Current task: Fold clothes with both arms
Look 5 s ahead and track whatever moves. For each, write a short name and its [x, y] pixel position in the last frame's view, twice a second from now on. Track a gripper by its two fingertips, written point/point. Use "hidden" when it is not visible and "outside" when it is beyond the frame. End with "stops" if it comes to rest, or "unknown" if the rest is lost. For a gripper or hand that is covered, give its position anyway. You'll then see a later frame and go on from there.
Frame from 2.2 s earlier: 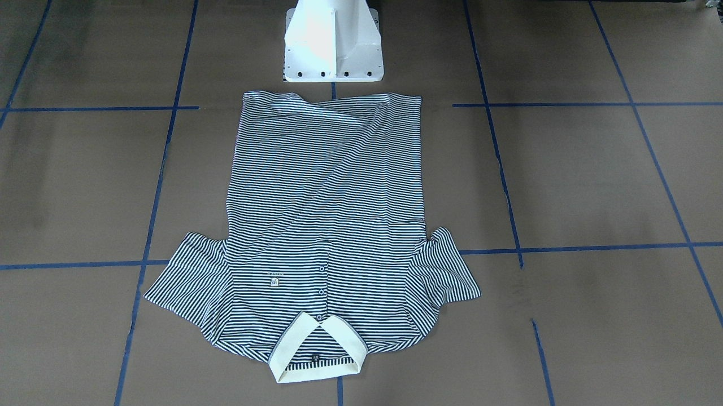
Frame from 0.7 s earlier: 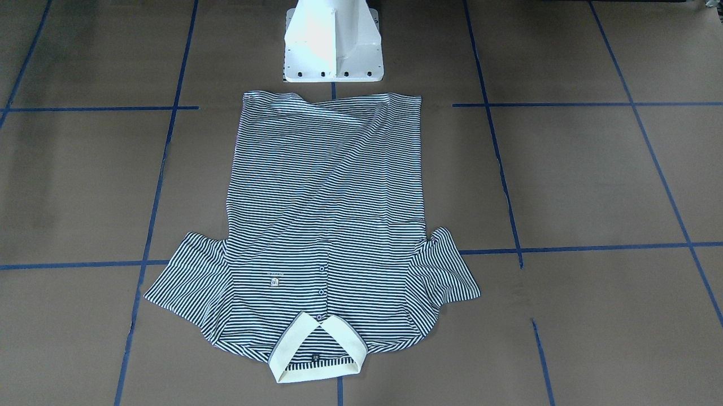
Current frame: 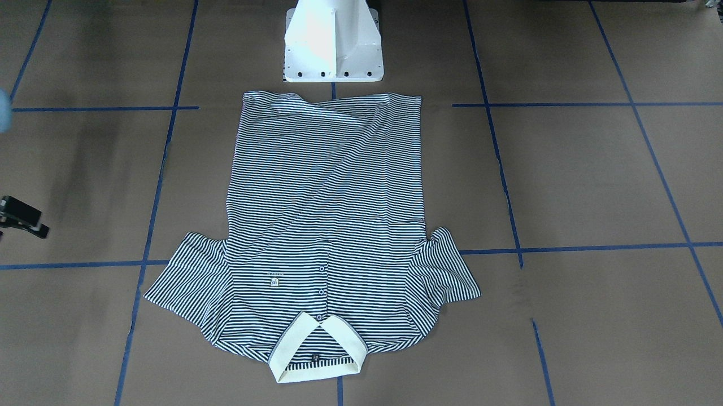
robot's right gripper: [71, 247]/[29, 250] [165, 290]/[129, 285] [171, 304]/[143, 297] [172, 305]/[144, 298] [169, 305]/[143, 298] [160, 302]/[149, 299] [158, 300]/[157, 300] [190, 285]/[190, 285] [255, 281]/[254, 281] [261, 302]/[260, 302] [273, 307]/[251, 297]

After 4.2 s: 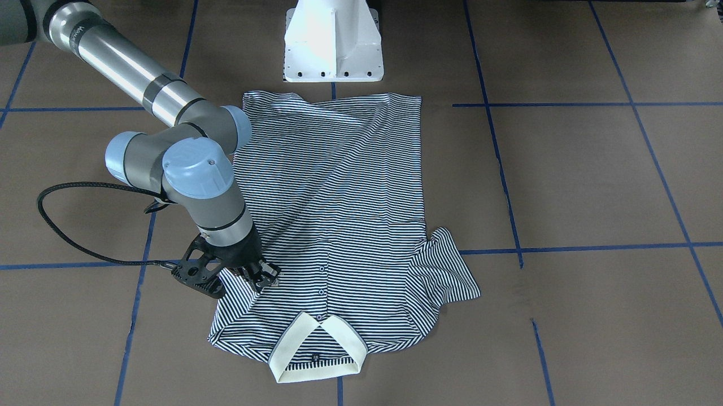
robot's left gripper: outside outside outside [648, 237]/[604, 235] [538, 276]/[500, 277] [487, 299]/[456, 300] [479, 299]/[454, 299] [484, 302]/[462, 303] [484, 302]/[463, 303] [483, 302]/[464, 303] [469, 300]/[469, 300]
robot's right gripper: [261, 290]/[261, 290] [259, 306]/[258, 305] [274, 296]/[245, 284] [250, 244]/[212, 231] [227, 209]/[190, 199] stops

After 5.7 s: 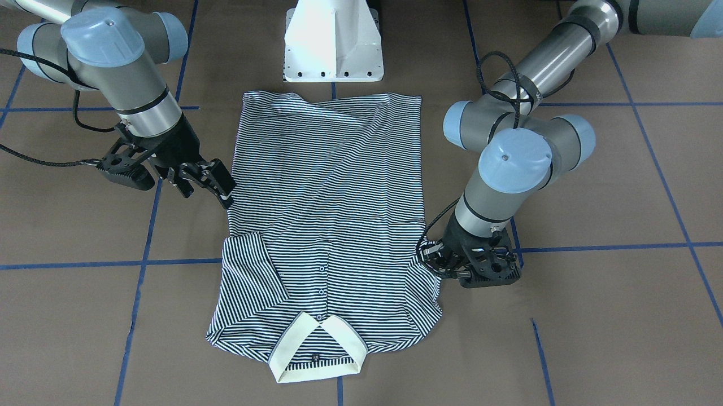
robot's left gripper: [432, 276]/[432, 276] [405, 292]/[404, 292] [389, 302]/[389, 302] [380, 300]/[378, 300] [392, 285]/[367, 287] [420, 215]/[394, 212] [430, 200]/[402, 195] stops
robot's right gripper: [229, 206]/[192, 196] [229, 206]/[192, 196] [229, 206]/[192, 196] [228, 206]/[192, 196] [232, 201]/[196, 191] [253, 151]/[222, 141] [268, 107]/[244, 95] [262, 96]/[241, 83] [259, 98]/[240, 86] [256, 98]/[242, 90] [251, 97]/[244, 92]

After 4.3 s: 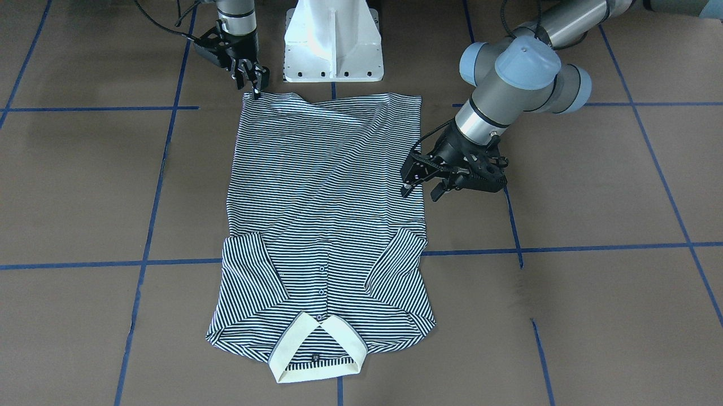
robot's left gripper: [431, 201]/[402, 197] [431, 201]/[403, 197] [432, 202]/[404, 198] [438, 200]/[408, 195] [432, 151]/[406, 149] [432, 118]/[408, 119] [429, 108]/[409, 110] [426, 105]/[407, 106] [423, 105]/[409, 106] [414, 101]/[414, 101] [409, 79]/[408, 79]
robot's right gripper: [257, 98]/[241, 89] [254, 98]/[242, 90] [249, 94]/[249, 94] [249, 91]/[249, 91] [246, 88]/[246, 88] [246, 87]/[246, 87] [246, 87]/[246, 87] [246, 87]/[246, 87] [246, 86]/[246, 86] [244, 85]/[244, 85] [228, 76]/[228, 76]

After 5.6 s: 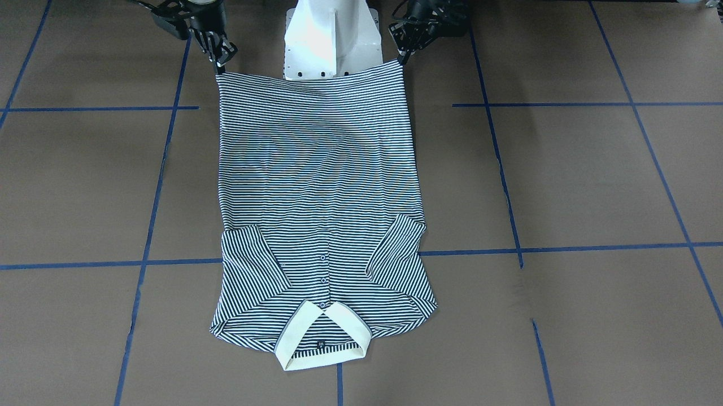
striped polo shirt: [321, 214] [322, 236] [323, 257] [324, 263] [324, 269] stops
robot's left gripper: [401, 67]/[401, 67] [413, 125]/[413, 125] [427, 192]/[426, 192] [432, 253]/[432, 253] [449, 277]/[449, 277] [454, 277]/[453, 277] [459, 288]/[459, 288] [452, 304]/[452, 304] [452, 310]/[451, 310] [458, 306]/[443, 309] [460, 284]/[441, 287]
robot's right gripper: [221, 73]/[221, 73] [215, 104]/[215, 104] [217, 182]/[217, 182] [214, 258]/[214, 258] [204, 295]/[204, 295] [199, 298]/[199, 298] [198, 303]/[198, 303] [205, 310]/[205, 310] [210, 311]/[210, 311] [216, 314]/[209, 307] [210, 284]/[192, 269]

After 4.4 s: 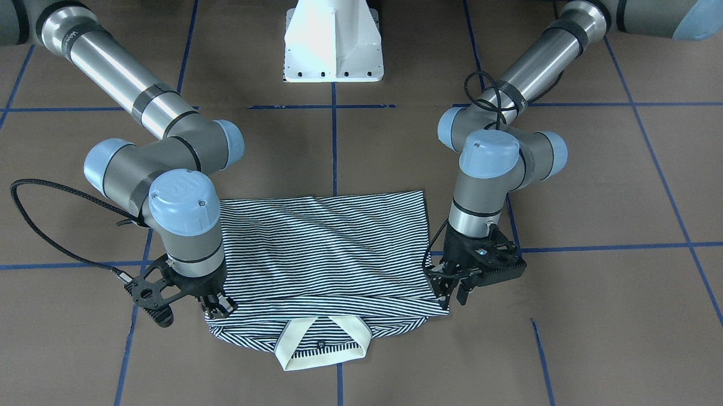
striped polo shirt: [324, 273] [324, 273] [324, 273] [324, 273] [324, 273] [324, 272] [323, 271] [304, 239] [277, 191] [270, 166] [270, 167]
robot's left gripper: [458, 307]/[444, 310] [460, 286]/[441, 289] [462, 277]/[443, 280] [451, 268]/[431, 270] [450, 266]/[430, 268] [450, 266]/[430, 268] [450, 265]/[429, 267] [437, 253]/[417, 254] [419, 216]/[399, 216] [399, 178]/[379, 178] [400, 152]/[380, 154]
robot's right gripper: [215, 313]/[210, 309] [212, 292]/[194, 276] [211, 221]/[190, 203] [225, 213]/[204, 195] [232, 219]/[213, 203] [233, 217]/[216, 203] [226, 208]/[225, 207] [226, 164]/[225, 164] [232, 87]/[231, 86] [238, 64]/[228, 59] [239, 76]/[211, 62]

